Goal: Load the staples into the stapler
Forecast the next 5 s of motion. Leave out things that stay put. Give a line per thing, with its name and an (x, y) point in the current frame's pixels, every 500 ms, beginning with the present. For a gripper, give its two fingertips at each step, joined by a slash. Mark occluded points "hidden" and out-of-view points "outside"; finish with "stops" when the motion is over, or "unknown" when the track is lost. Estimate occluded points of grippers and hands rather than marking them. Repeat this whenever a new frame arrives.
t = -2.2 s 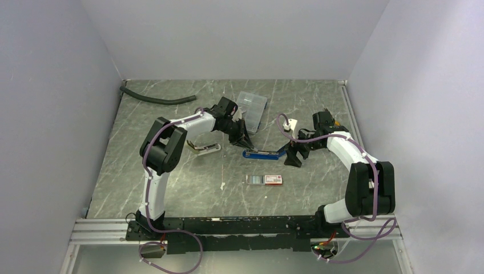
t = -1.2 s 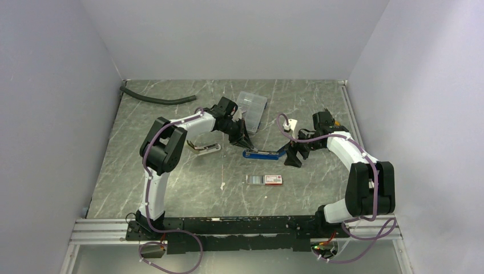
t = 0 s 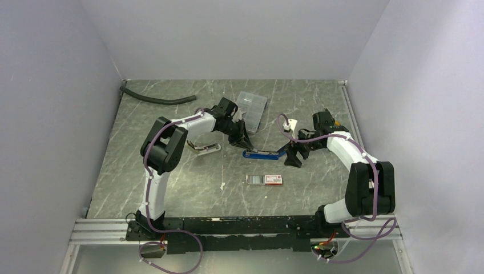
silver staple strip: (256, 150) (256, 150) (256, 150) (255, 147) (251, 146) (238, 140) (224, 134) (213, 139) (214, 141) (208, 134) (192, 121)
robot's left gripper: (253, 149)/(253, 149) (253, 149)/(253, 149) (253, 148)/(254, 148) (253, 144)/(253, 144) (249, 145)/(249, 145) (237, 132)/(237, 132) (222, 132)/(222, 132) (209, 134)/(209, 134) (210, 139)/(210, 139) (211, 130)/(211, 130) (186, 119)/(186, 119)
robot's right gripper: (285, 163)/(290, 149) (285, 163)/(290, 149) (284, 163)/(290, 148) (285, 162)/(291, 146) (284, 157)/(291, 140) (266, 163)/(270, 145) (254, 152)/(259, 134) (252, 151)/(257, 133) (254, 151)/(260, 134) (245, 147)/(250, 130) (223, 151)/(222, 135)

